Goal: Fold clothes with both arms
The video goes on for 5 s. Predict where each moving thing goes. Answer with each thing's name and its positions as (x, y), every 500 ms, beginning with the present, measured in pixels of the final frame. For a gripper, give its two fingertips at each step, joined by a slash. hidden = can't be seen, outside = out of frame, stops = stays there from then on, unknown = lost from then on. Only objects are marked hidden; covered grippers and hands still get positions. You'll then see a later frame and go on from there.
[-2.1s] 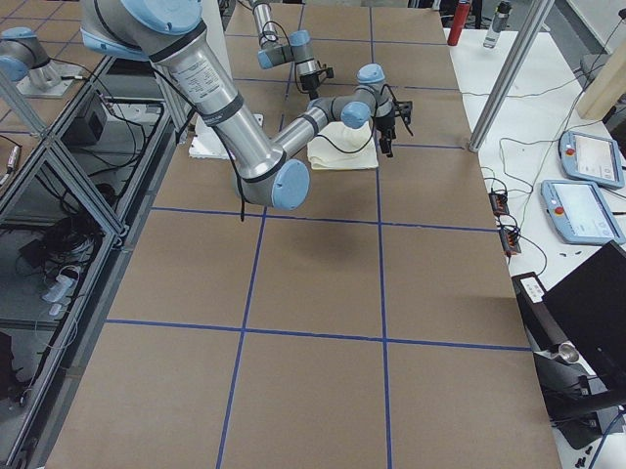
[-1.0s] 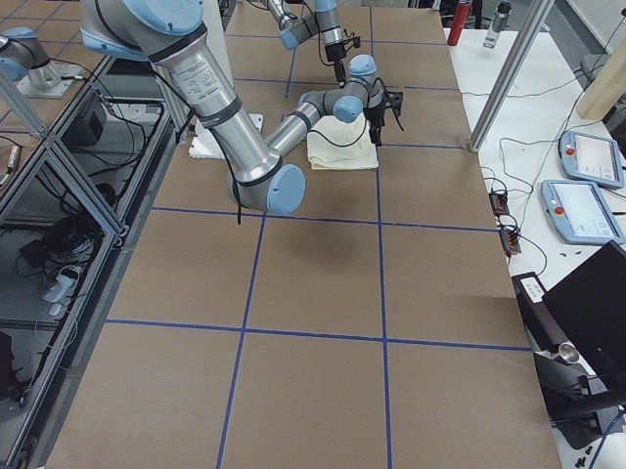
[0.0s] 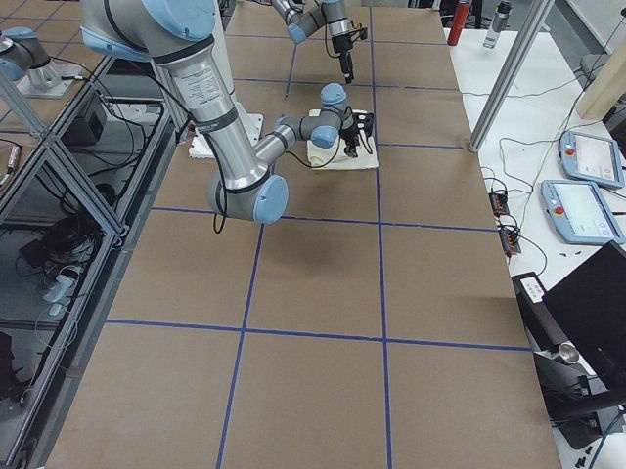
robot's left gripper: (351, 81)/(349, 85) (351, 81)/(349, 85) (351, 81)/(349, 84) (351, 81)/(348, 84) (350, 81)/(348, 84) (350, 81)/(348, 85) (350, 71)/(347, 77) (351, 27)/(344, 38) outside/(349, 1) outside outside
robot's right gripper: (358, 146)/(356, 157) (358, 150)/(356, 159) (357, 153)/(356, 155) (361, 155)/(361, 156) (370, 162)/(370, 162) (383, 153)/(381, 163) (403, 150)/(406, 169) (409, 197)/(423, 219) (360, 258)/(371, 287) (312, 285)/(314, 318) (300, 296)/(299, 330)

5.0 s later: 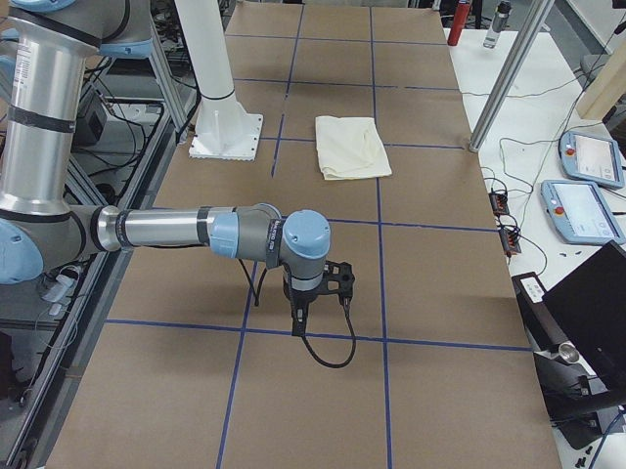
robot's right gripper: (300, 296)/(298, 330) (305, 294)/(303, 328) (312, 292)/(309, 326) (312, 291)/(309, 324) (313, 290)/(310, 323) (314, 290)/(312, 322) (315, 288)/(313, 321) stops

